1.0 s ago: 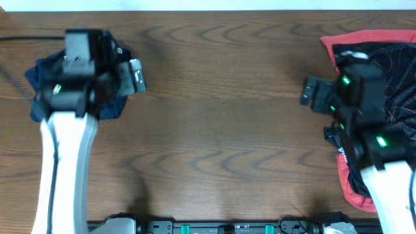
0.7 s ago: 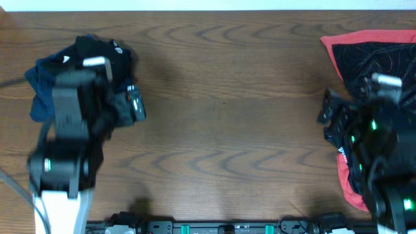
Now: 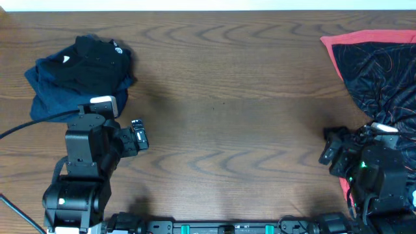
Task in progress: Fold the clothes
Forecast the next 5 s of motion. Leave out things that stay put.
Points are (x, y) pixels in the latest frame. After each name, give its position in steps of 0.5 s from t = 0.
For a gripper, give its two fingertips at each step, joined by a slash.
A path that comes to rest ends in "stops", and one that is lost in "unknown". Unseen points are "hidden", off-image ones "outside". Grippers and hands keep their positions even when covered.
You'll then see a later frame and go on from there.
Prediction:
robot's left gripper: (102, 126)/(140, 121) (102, 127)/(140, 122) (102, 127)/(140, 122) (103, 127)/(140, 122) (103, 127)/(140, 122) (103, 127)/(140, 122) (103, 130)/(140, 125) (108, 157)/(144, 153) (110, 144)/(145, 141) (115, 132)/(150, 132) (116, 133)/(150, 131)
robot's right gripper: (331, 136)/(371, 148) (329, 144)/(370, 156) (321, 134)/(355, 143) (317, 124)/(354, 128) (308, 129)/(342, 130) stops

